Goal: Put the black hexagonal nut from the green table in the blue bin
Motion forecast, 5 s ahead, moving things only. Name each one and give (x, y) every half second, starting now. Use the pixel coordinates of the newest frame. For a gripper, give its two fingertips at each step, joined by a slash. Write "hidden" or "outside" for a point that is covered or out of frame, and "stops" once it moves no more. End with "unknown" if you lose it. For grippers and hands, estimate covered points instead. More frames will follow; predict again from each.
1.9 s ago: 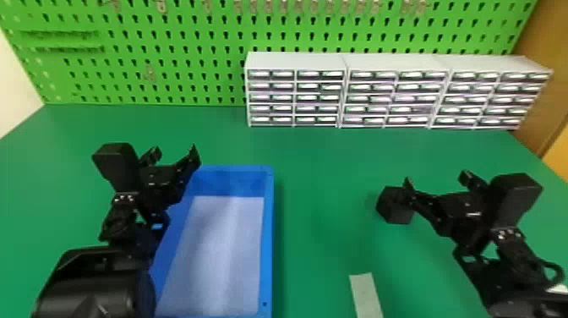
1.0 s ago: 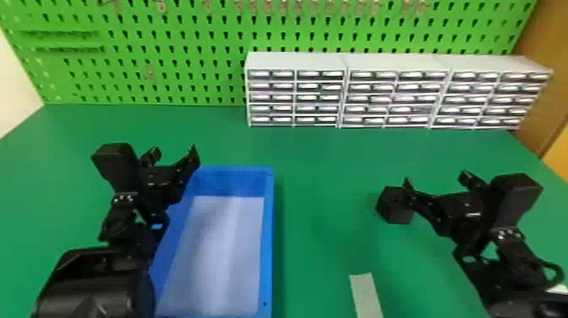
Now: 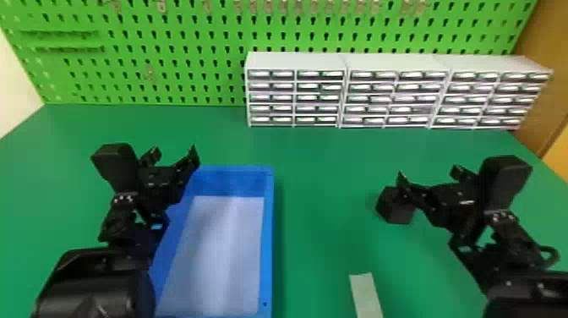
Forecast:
robot's right gripper: (400, 172)/(449, 167) (392, 164)/(439, 161) (395, 164)/(441, 163) (404, 162)/(450, 162) (393, 168)/(436, 167) (381, 187)/(421, 185) (374, 190)/(413, 188) (372, 198)/(410, 195) (369, 204)/(407, 201) (368, 198)/(405, 195) (366, 195)/(403, 191)

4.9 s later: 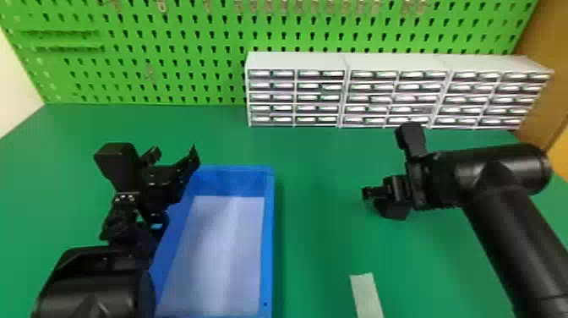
black hexagonal nut: (393, 201) (393, 201) (393, 201) (392, 202) (391, 204) (391, 200) (392, 193) (393, 185) (390, 163) (385, 140) (376, 133)
robot's right gripper: (364, 195)/(401, 192) (370, 193)/(407, 190) (367, 195)/(403, 191) (362, 200)/(397, 195) (367, 206)/(385, 204) (372, 209)/(379, 208) (374, 208)/(382, 207) (377, 189)/(385, 188) (371, 154)/(379, 153) (365, 142)/(374, 141) (360, 132)/(369, 130)

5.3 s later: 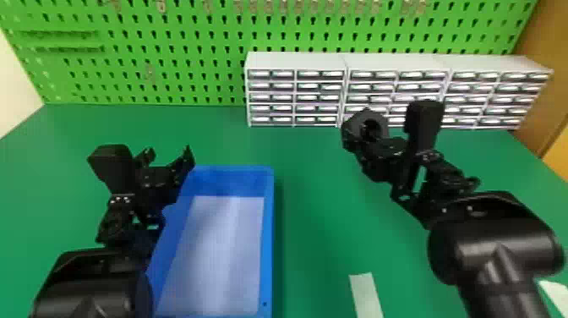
black hexagonal nut: (366, 130) (320, 132) (284, 144) (252, 161) (233, 184) (220, 211) (213, 230) stops
robot's right gripper: (346, 132)/(355, 129) (301, 139)/(310, 135) (266, 149)/(274, 144) (232, 168)/(239, 162) (214, 189)/(221, 183) (210, 201)/(230, 185) (221, 197)/(253, 174) (262, 156)/(296, 139) (326, 129)/(364, 120) (387, 121)/(432, 115) (426, 133)/(477, 131)

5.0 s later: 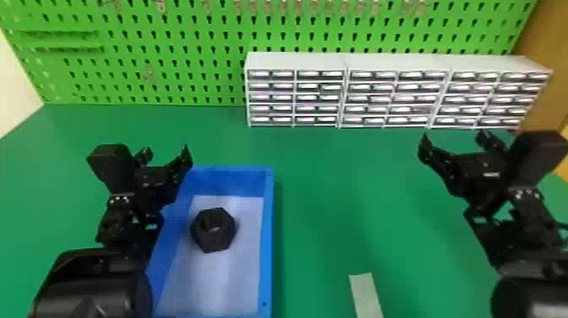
robot's right gripper: (426, 133)/(477, 131) (419, 165)/(470, 163) (419, 178)/(471, 176) (414, 178)/(465, 174) (413, 177)/(464, 173) (412, 173)/(463, 169) (412, 174)/(463, 170) (412, 175)/(462, 171) (411, 175)/(461, 171) (408, 173)/(459, 169) (407, 173)/(457, 168)

